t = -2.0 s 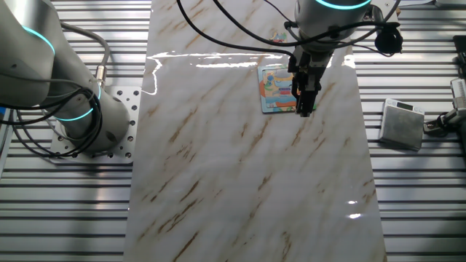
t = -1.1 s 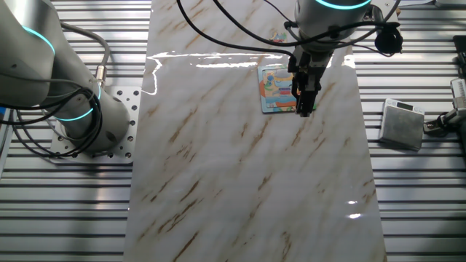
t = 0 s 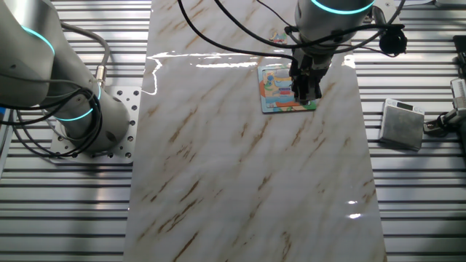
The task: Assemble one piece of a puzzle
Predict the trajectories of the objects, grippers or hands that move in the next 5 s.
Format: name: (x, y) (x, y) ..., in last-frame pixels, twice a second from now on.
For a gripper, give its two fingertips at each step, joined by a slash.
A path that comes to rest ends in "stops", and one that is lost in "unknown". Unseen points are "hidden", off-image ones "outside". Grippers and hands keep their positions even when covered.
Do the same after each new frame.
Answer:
gripper: (296, 86)/(298, 102) (297, 94)/(297, 95) (297, 94)/(297, 94) (297, 94)/(297, 94) (297, 94)/(297, 94) (306, 97)/(306, 97) (325, 102)/(325, 102) (328, 101)/(328, 101) (328, 102)/(328, 102) (325, 96)/(325, 96) (320, 75)/(320, 75)

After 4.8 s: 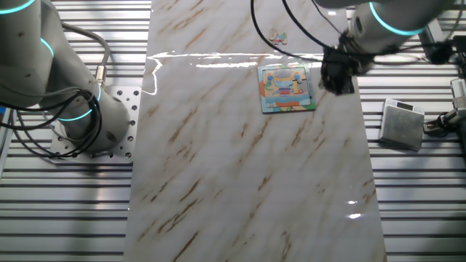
gripper: (321, 79)/(321, 79) (315, 56)/(315, 56) (312, 57)/(312, 57) (313, 55)/(313, 55) (310, 41)/(310, 41) (301, 34)/(301, 34) (300, 32)/(300, 32) (300, 33)/(300, 33) (300, 32)/(300, 32) (297, 29)/(297, 29) (285, 30)/(285, 30)

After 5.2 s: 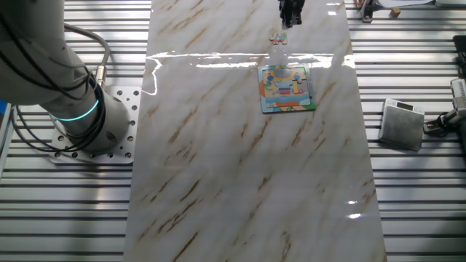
gripper: (285, 30)/(285, 30) (284, 28)/(284, 28) (284, 28)/(284, 28) (284, 28)/(284, 28) (284, 28)/(284, 28) (284, 28)/(284, 28) (284, 25)/(284, 31) (284, 26)/(286, 37) (285, 29)/(286, 40) stops

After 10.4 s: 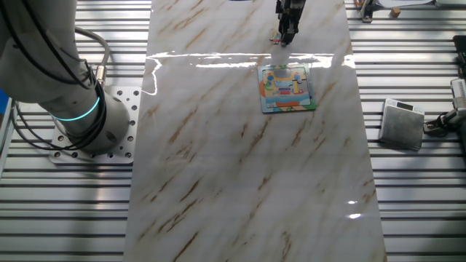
small colorful puzzle piece: (278, 38) (279, 38) (279, 38) (283, 40) (289, 43) (293, 46) (296, 48) (296, 48) (299, 57) (300, 71) (301, 81)
gripper: (283, 34)/(284, 45) (284, 35)/(284, 44) (285, 35)/(285, 44) (289, 34)/(290, 44) (295, 39)/(298, 49) (301, 43)/(303, 53) (300, 43)/(303, 53) (301, 44)/(302, 54) (305, 59)/(308, 69) (306, 74)/(309, 84) (305, 73)/(308, 84)

